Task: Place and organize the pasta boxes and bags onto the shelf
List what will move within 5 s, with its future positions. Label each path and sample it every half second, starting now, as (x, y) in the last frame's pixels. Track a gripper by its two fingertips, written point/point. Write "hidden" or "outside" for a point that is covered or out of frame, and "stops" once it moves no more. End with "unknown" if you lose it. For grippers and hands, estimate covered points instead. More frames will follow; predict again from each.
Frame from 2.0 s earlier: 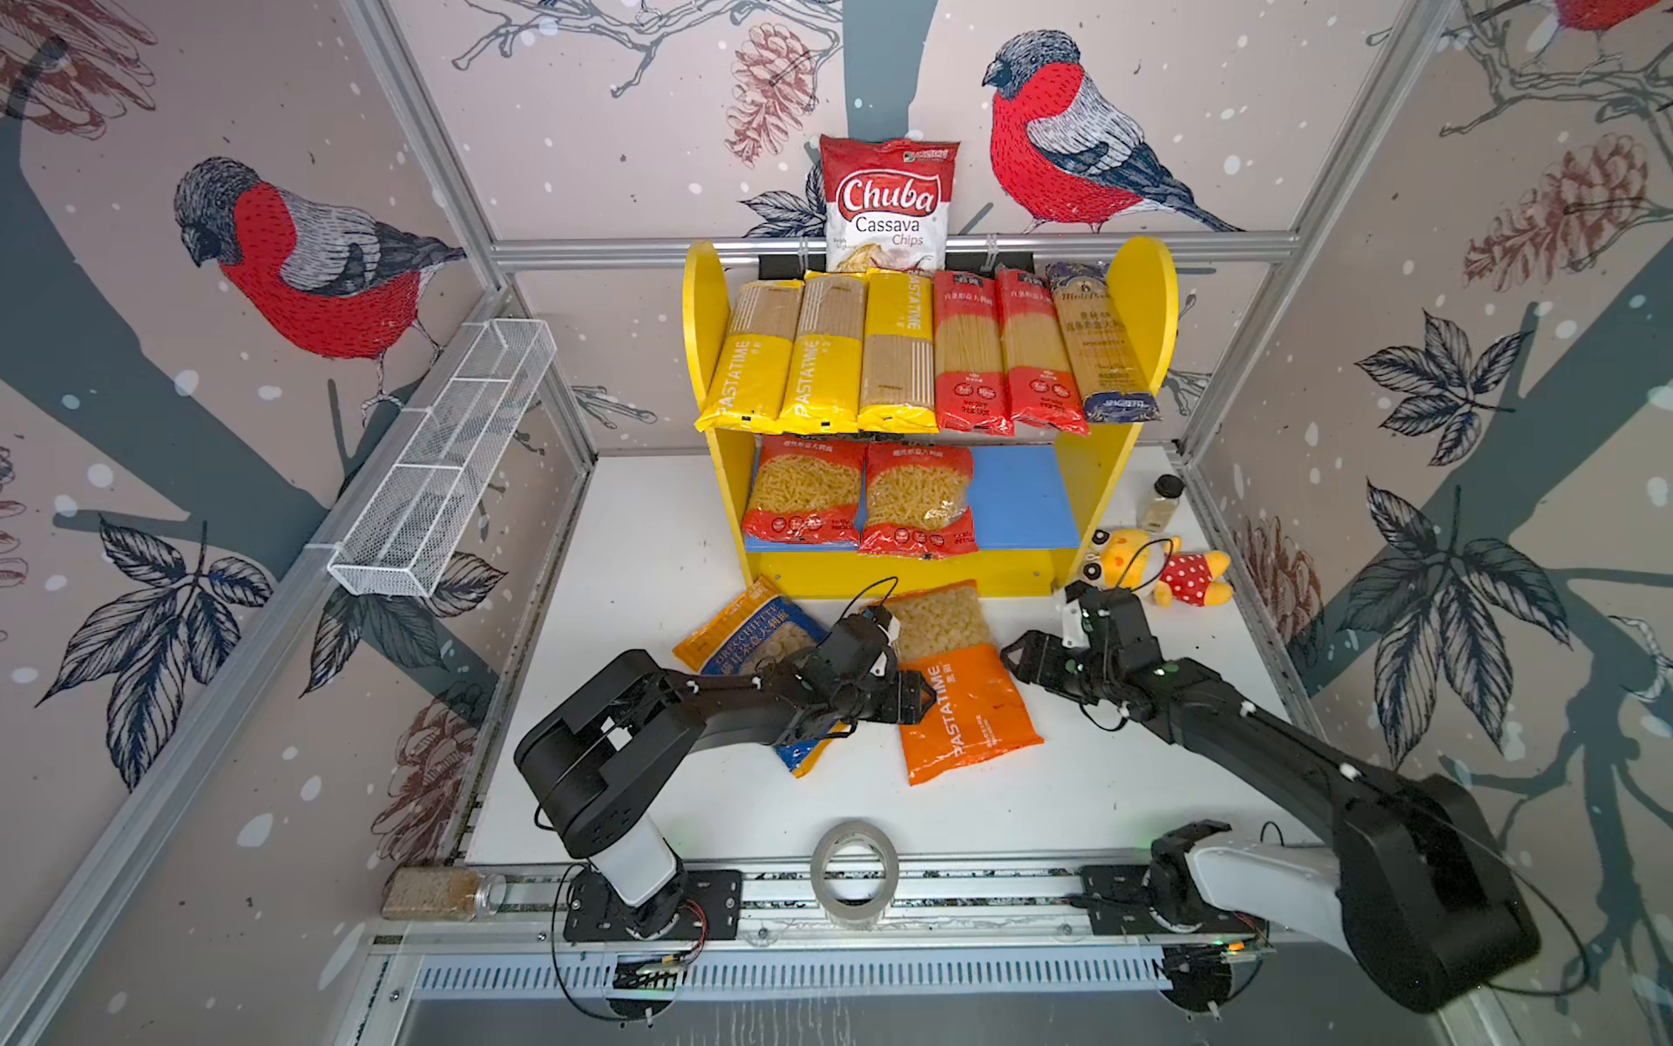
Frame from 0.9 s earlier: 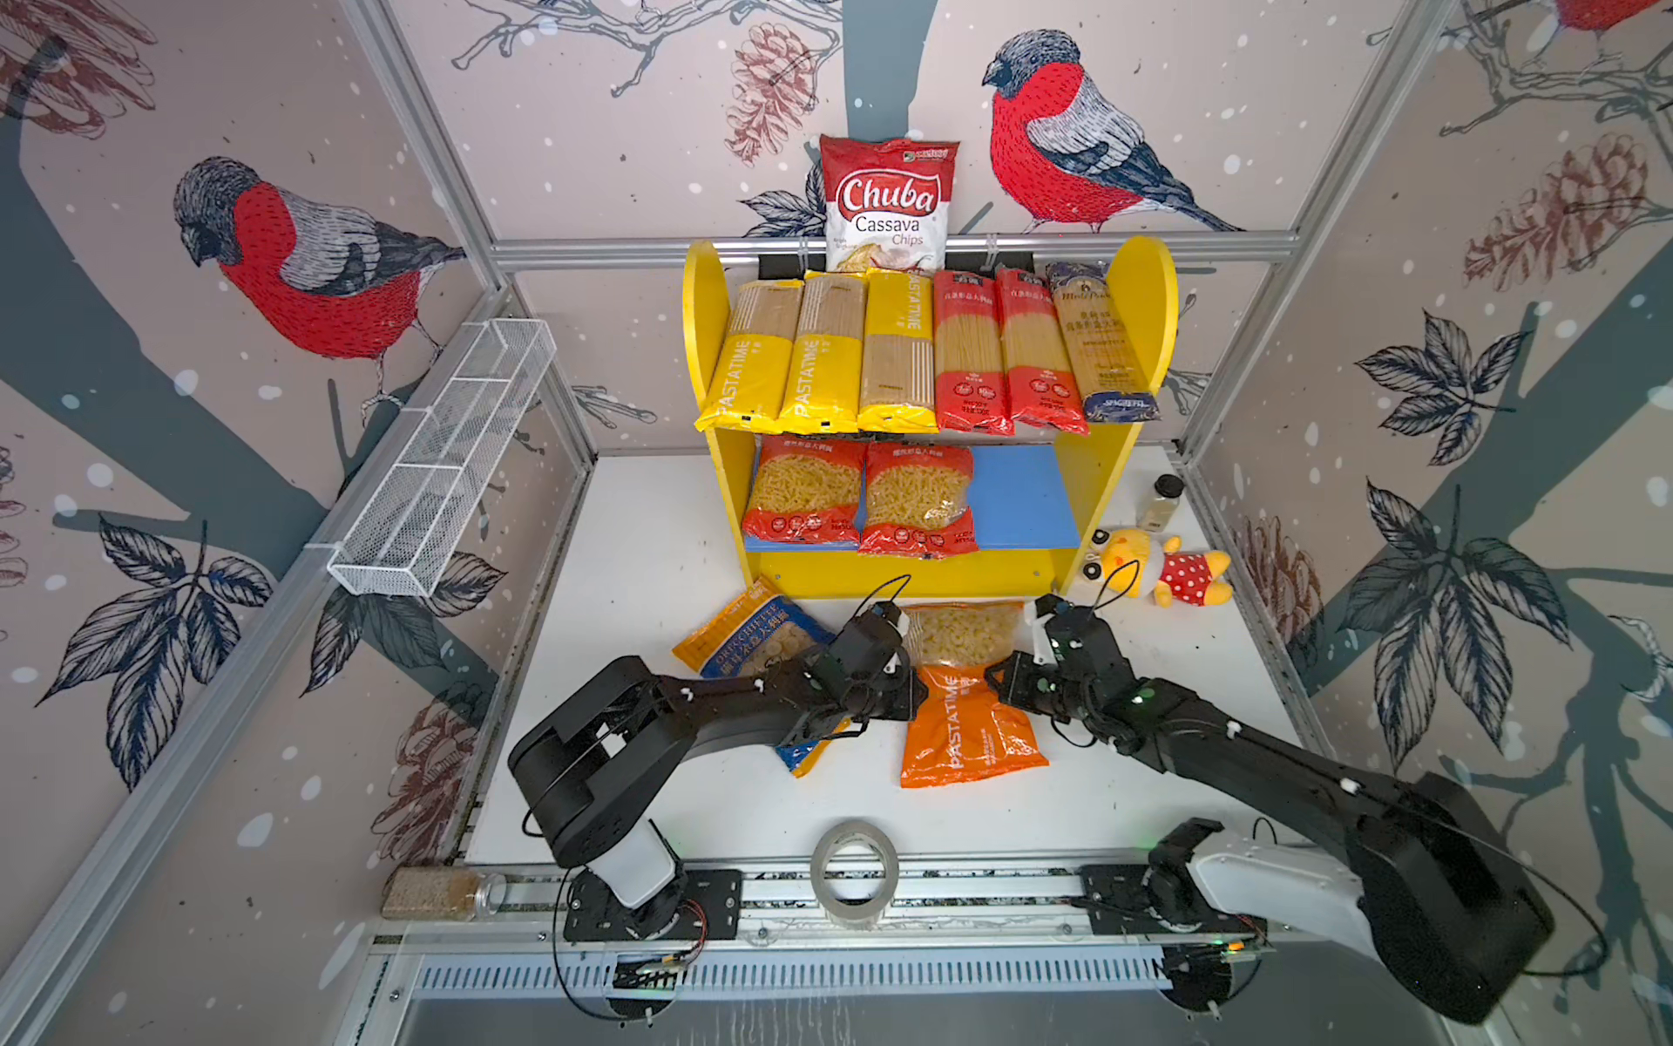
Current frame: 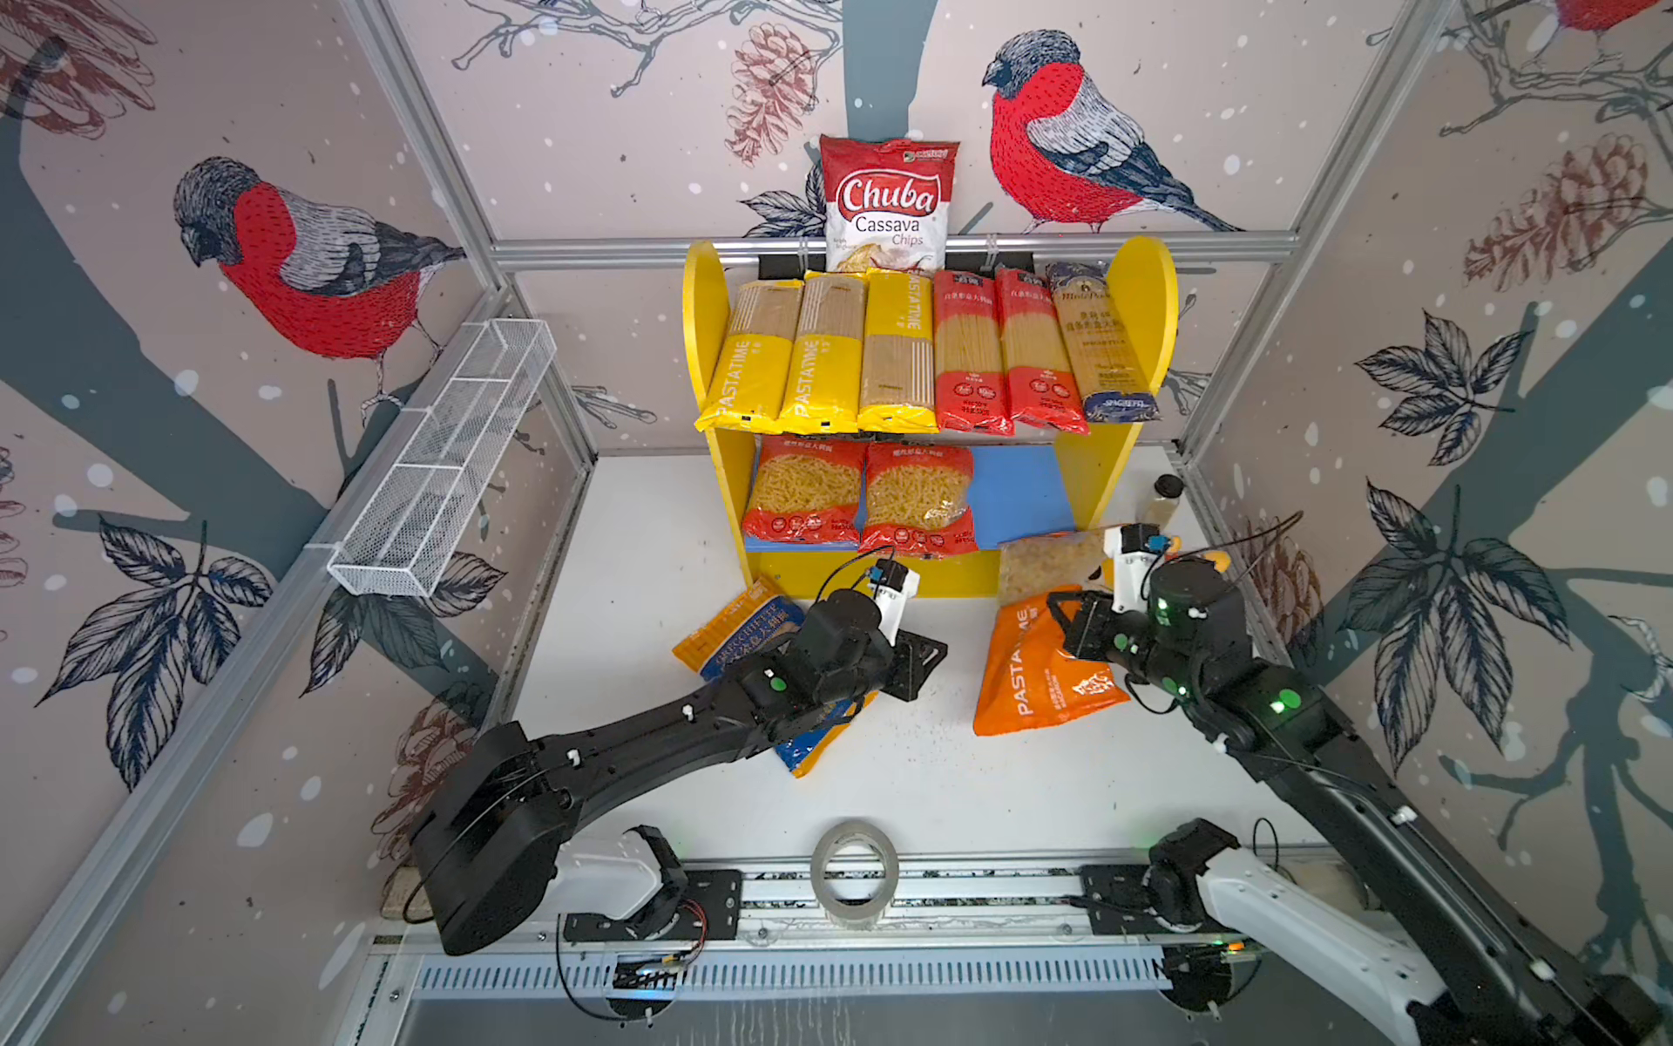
orange pasta bag: (1051, 635) (1053, 565) (1036, 519) (1028, 489) (1025, 475) (1026, 479) (1027, 485) (1027, 488) (1027, 487) (1024, 476) (1021, 466)
robot's left gripper: (935, 647)/(946, 650) (918, 655)/(930, 658) (922, 658)/(933, 661) (925, 657)/(936, 659) (927, 658)/(938, 660) (929, 656)/(941, 658) (929, 657)/(940, 659) (877, 630)/(899, 634) (854, 635)/(878, 638) stops
robot's right gripper: (1050, 597)/(1055, 598) (1052, 531)/(1058, 531) (1040, 483)/(1046, 483) (1034, 446)/(1040, 445) (1033, 436)/(1038, 435) (1022, 442)/(1054, 439) (1028, 497)/(1064, 498) (1038, 540)/(1076, 562) (1010, 542)/(1029, 564) (1010, 507)/(1011, 511) (998, 538)/(998, 542)

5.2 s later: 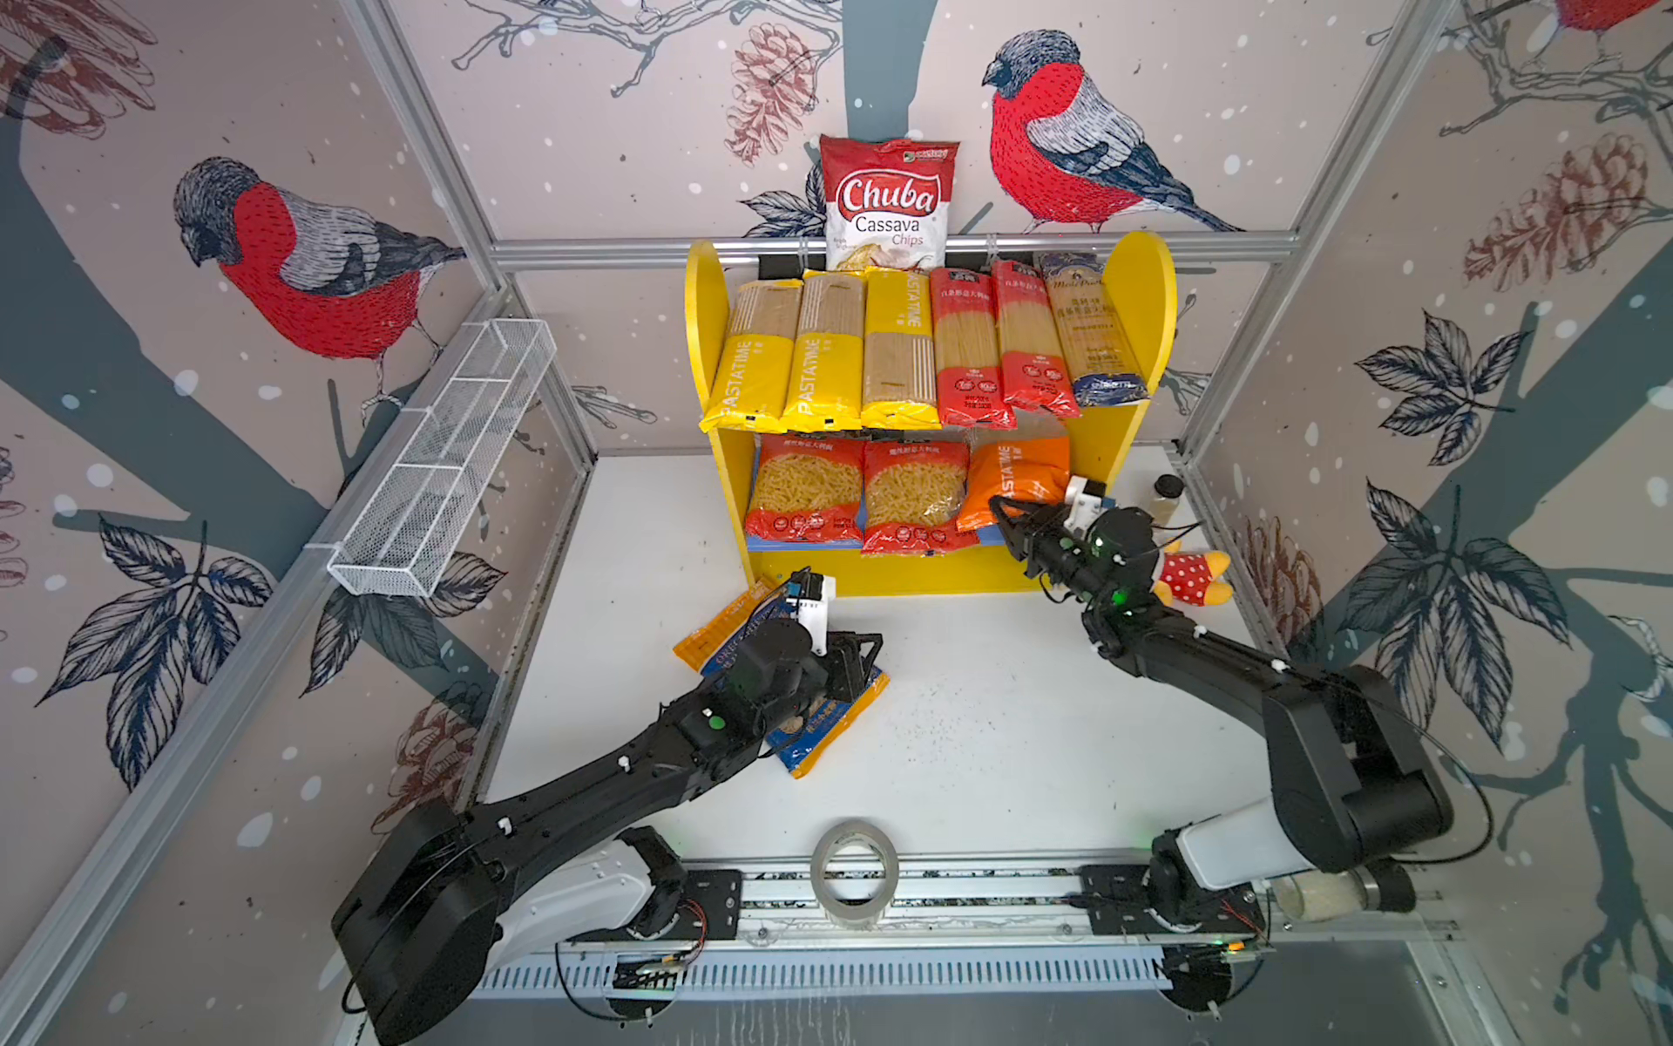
blue and yellow pasta bag: (782, 675) (782, 675) (782, 675) (782, 675) (782, 675) (835, 675) (878, 677) (880, 674) (885, 658) (903, 629) (915, 590)
robot's left gripper: (857, 636)/(880, 639) (839, 618)/(864, 620) (775, 624)/(810, 615) (702, 693)/(746, 665) (709, 715)/(750, 686) (757, 707)/(797, 685) (807, 698)/(843, 683) (829, 701)/(857, 691) (848, 688)/(857, 685) (862, 651)/(869, 651) (872, 590)/(888, 590)
robot's right gripper: (991, 501)/(991, 505) (999, 534)/(1001, 544) (979, 585)/(990, 603) (887, 682)/(913, 688) (861, 692)/(866, 693) (951, 689)/(952, 689) (952, 699)/(976, 705) (922, 685)/(948, 689) (934, 687)/(939, 687) (949, 653)/(954, 654) (960, 604)/(964, 606)

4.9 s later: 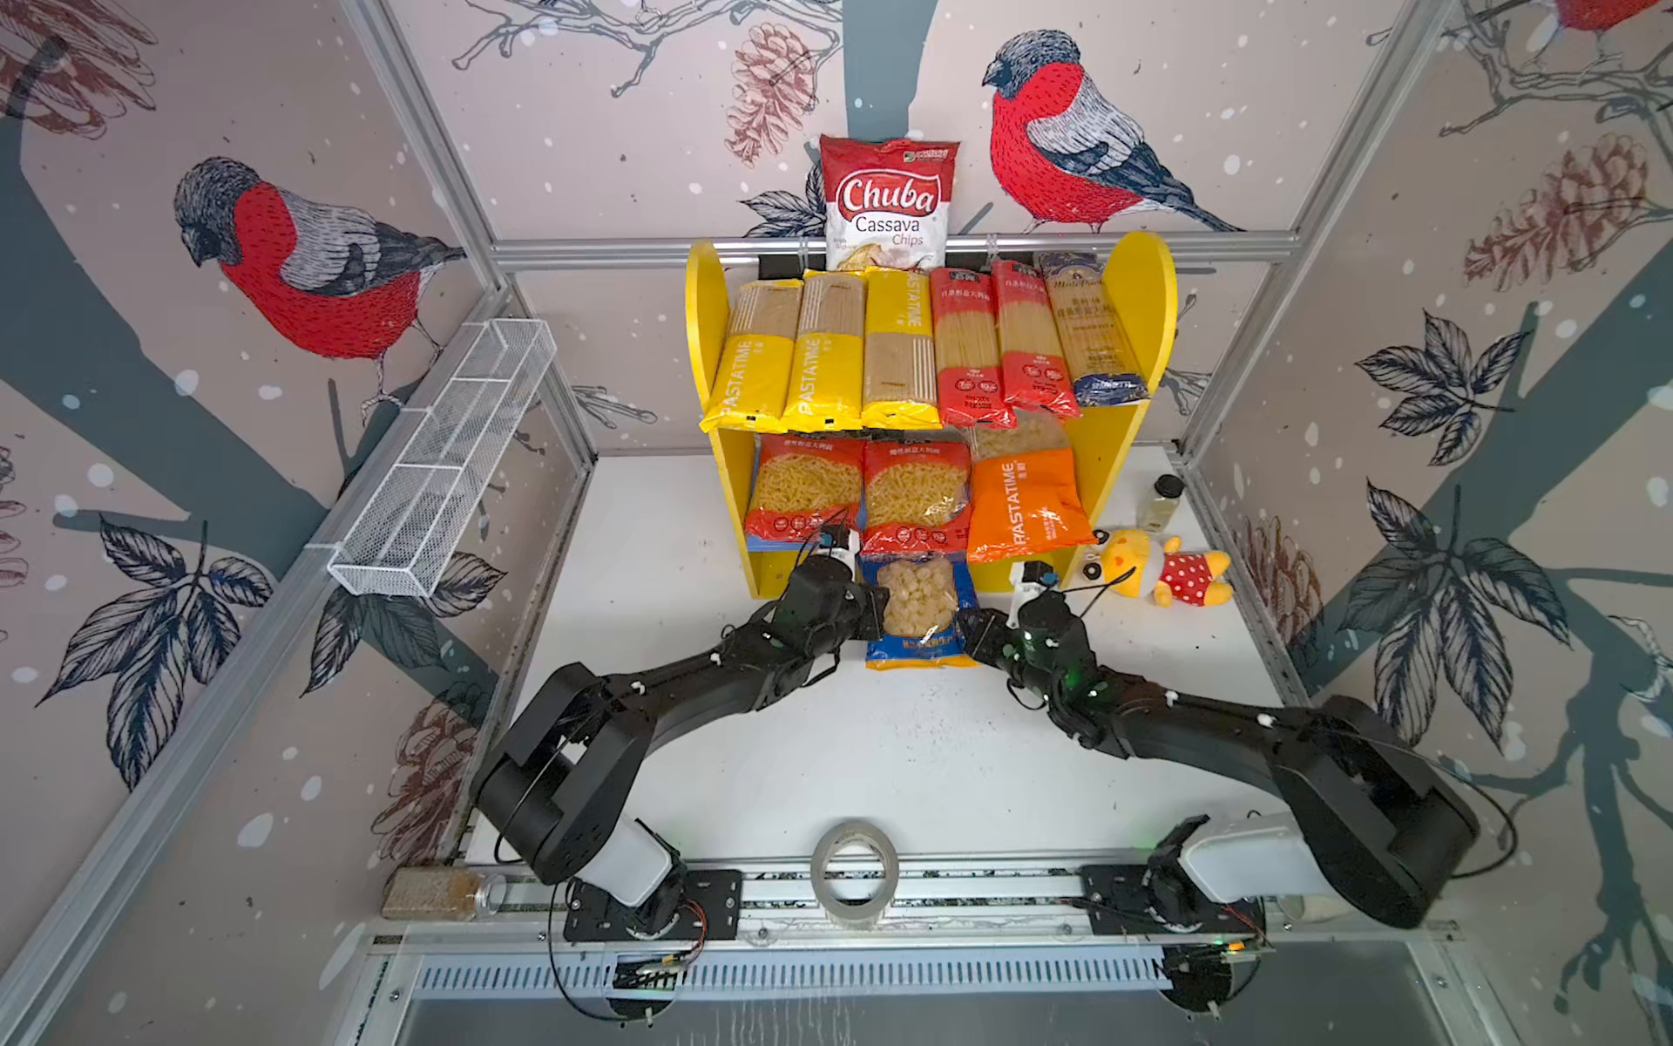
blue and yellow pasta bag: (915, 591) (915, 586) (917, 587) (920, 588) (920, 572) (920, 565) (917, 554) (917, 552) (917, 550) (916, 540) (915, 535)
robot's left gripper: (876, 594)/(888, 594) (854, 628)/(878, 627) (847, 654)/(881, 650) (865, 679)/(893, 675) (882, 636)/(887, 634) (875, 626)/(880, 625) (873, 606)/(879, 605) (864, 618)/(873, 615) (871, 634)/(882, 630) (844, 637)/(859, 634) (821, 644)/(838, 641)
robot's right gripper: (961, 613)/(965, 614) (951, 592)/(954, 593) (959, 609)/(982, 623) (970, 654)/(990, 668) (957, 609)/(960, 612) (956, 607)/(959, 610) (949, 585)/(951, 588) (948, 587)/(958, 602) (923, 624)/(933, 638) (919, 578)/(921, 581) (948, 585)/(949, 587)

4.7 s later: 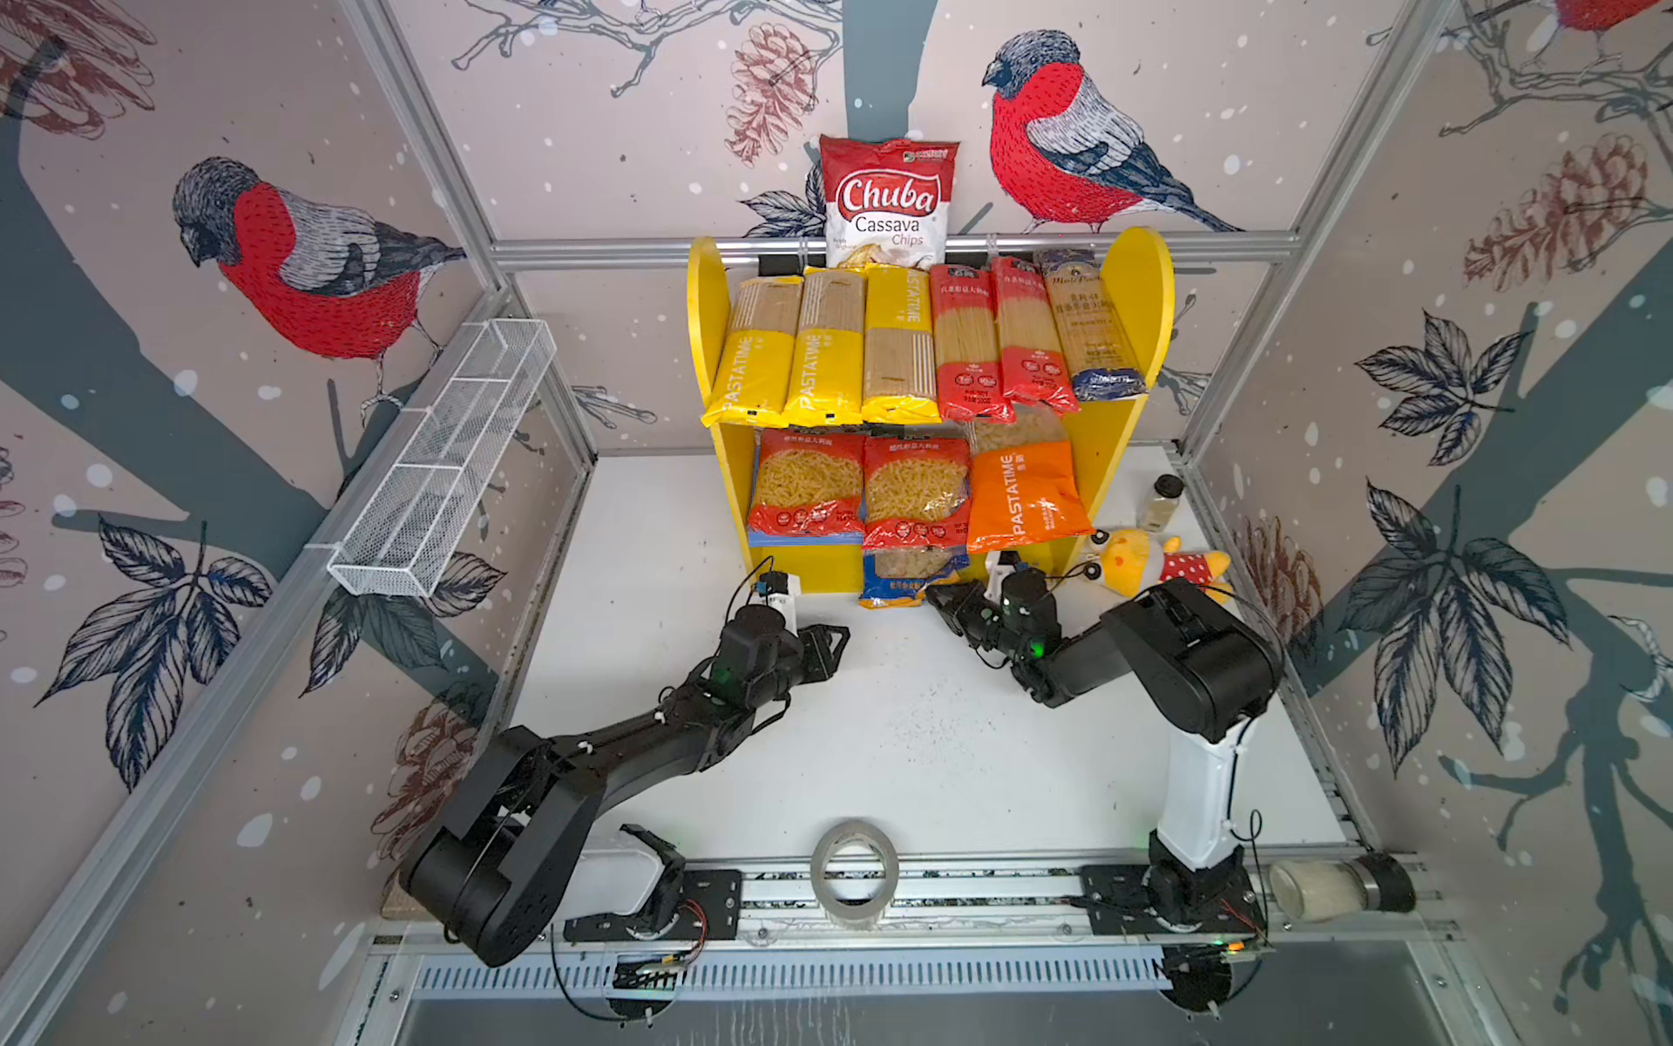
robot's left gripper: (832, 636)/(848, 633) (818, 646)/(834, 643) (808, 639)/(828, 635) (775, 619)/(805, 616) (700, 613)/(744, 605) (604, 654)/(658, 627) (604, 627)/(659, 602) (606, 618)/(661, 595) (623, 604)/(680, 586) stops
robot's right gripper: (926, 590)/(928, 592) (937, 579)/(939, 581) (924, 579)/(932, 594) (962, 622)/(975, 633) (1064, 581)/(1093, 594) (1194, 598)/(1237, 634) (1188, 599)/(1231, 631) (1187, 594)/(1230, 624) (1166, 584)/(1214, 611) (1132, 576)/(1196, 601) (1132, 577)/(1196, 602)

